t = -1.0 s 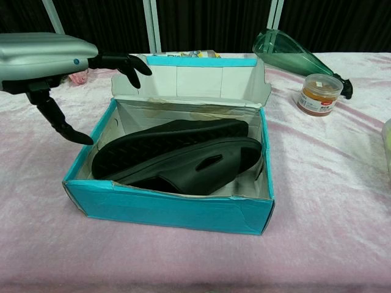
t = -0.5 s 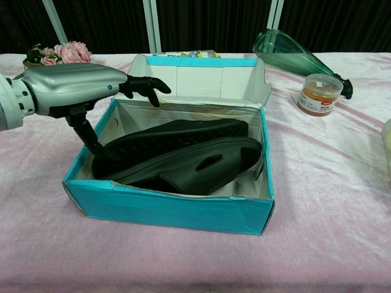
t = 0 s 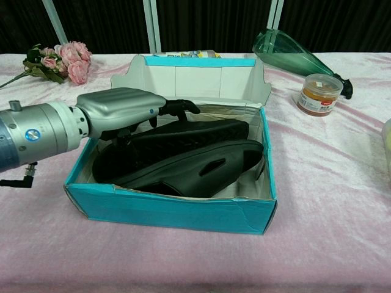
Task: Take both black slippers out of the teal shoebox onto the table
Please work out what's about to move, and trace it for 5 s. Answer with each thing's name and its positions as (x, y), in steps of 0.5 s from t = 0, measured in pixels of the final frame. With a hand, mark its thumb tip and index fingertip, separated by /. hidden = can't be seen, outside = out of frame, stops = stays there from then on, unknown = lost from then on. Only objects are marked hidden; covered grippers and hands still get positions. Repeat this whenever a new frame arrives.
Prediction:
black slipper: (170, 151) (168, 140) (152, 102) (110, 52) (27, 73) (53, 106) stops
black slipper: (186, 173) (186, 170) (186, 168) (186, 168) (186, 168) (186, 168) (186, 168) (186, 168) (186, 168) (186, 168) (181, 165)
left robot hand: (141, 162)/(199, 112) (161, 145)/(193, 108) (151, 101)/(173, 62) (108, 50)/(125, 0) outside (61, 109)/(76, 65) (64, 112)/(84, 54) outside outside outside outside
right robot hand: outside outside outside outside outside outside outside outside (260, 162)/(199, 87) (236, 175)/(181, 121) (220, 183)/(175, 146)

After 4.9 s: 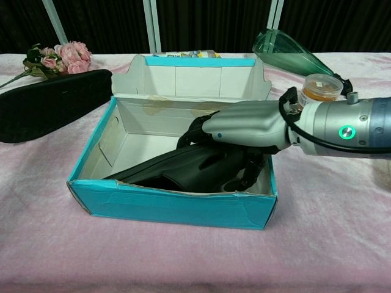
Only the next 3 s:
black slipper: (186, 168) (161, 154) (139, 121) (246, 35) (327, 67) (348, 72) (338, 114)
teal shoebox: (178, 148) (168, 148) (161, 148) stops
right robot hand: (224, 187)/(178, 150) (202, 167)/(166, 131) (188, 136)/(157, 93) (286, 60)/(269, 6) outside outside (390, 104)/(340, 56)

